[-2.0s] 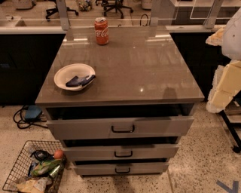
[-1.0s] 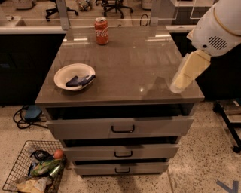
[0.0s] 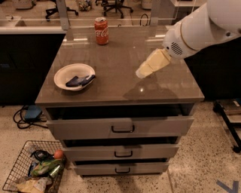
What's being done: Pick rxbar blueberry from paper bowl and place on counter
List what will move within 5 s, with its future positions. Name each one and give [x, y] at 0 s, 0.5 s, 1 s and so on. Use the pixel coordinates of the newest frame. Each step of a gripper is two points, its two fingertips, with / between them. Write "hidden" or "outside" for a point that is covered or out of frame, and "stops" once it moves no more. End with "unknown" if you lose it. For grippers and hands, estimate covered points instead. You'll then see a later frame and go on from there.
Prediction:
blue rxbar blueberry packet: [81, 81] [81, 81] [81, 81] [81, 81] [81, 81] [81, 81] [81, 81] [80, 81] [80, 76] [79, 74] [78, 74]
white paper bowl: [75, 77] [75, 77] [75, 77] [75, 77] [75, 77] [75, 77] [75, 77] [75, 77] [74, 73] [72, 72] [71, 72]
robot gripper with yellow fingers: [139, 75]/[167, 35] [132, 73]/[160, 36] [120, 74]/[148, 40] [107, 79]/[133, 47] [95, 82]/[122, 51] [87, 85]/[113, 55] [79, 89]/[104, 60] [77, 89]/[99, 65] [81, 84]/[94, 70] [85, 79]/[91, 72] [87, 77]/[90, 73]

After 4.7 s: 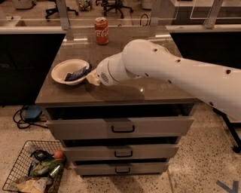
robot gripper with yellow fingers: [87, 77]/[90, 73] [88, 77]/[90, 73] [88, 75]/[91, 71] [90, 70]/[93, 67] [95, 62]/[98, 59] [96, 59]/[98, 56] [93, 60]/[96, 57] [92, 61]/[95, 58] [88, 70]/[96, 55] [87, 76]/[102, 50] [85, 78]/[101, 48]

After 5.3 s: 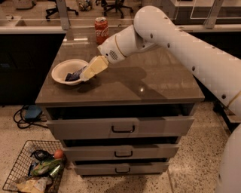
blue rxbar blueberry packet: [78, 74] [78, 74] [78, 74] [78, 74] [78, 74] [78, 74] [78, 74] [76, 73] [72, 73] [71, 68] [71, 65]
white paper bowl: [71, 72] [71, 72] [71, 72] [71, 72] [71, 72] [71, 72] [71, 72] [68, 71] [62, 70] stops
robot gripper with yellow fingers: [82, 78]/[98, 48] [81, 74]/[91, 55] [81, 71]/[87, 59] [79, 78]/[92, 53] [79, 81]/[95, 50] [78, 82]/[92, 53] [79, 83]/[91, 57] [78, 78]/[86, 62] [79, 75]/[83, 65] [79, 72]/[83, 64] [78, 68]/[82, 60]

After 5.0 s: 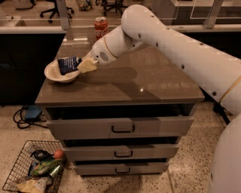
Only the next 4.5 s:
blue rxbar blueberry packet: [71, 65] [72, 54] [75, 41] [93, 33] [117, 29] [136, 36] [146, 49] [139, 57] [136, 58] [135, 61]
robot gripper with yellow fingers: [78, 68]/[82, 60] [78, 56]/[81, 48] [82, 44]/[85, 37] [99, 38]/[105, 30] [124, 37]/[132, 30] [142, 46]/[151, 40] [150, 58]/[158, 53] [143, 64]/[150, 59] [140, 64]/[146, 59] [136, 65]/[148, 59]

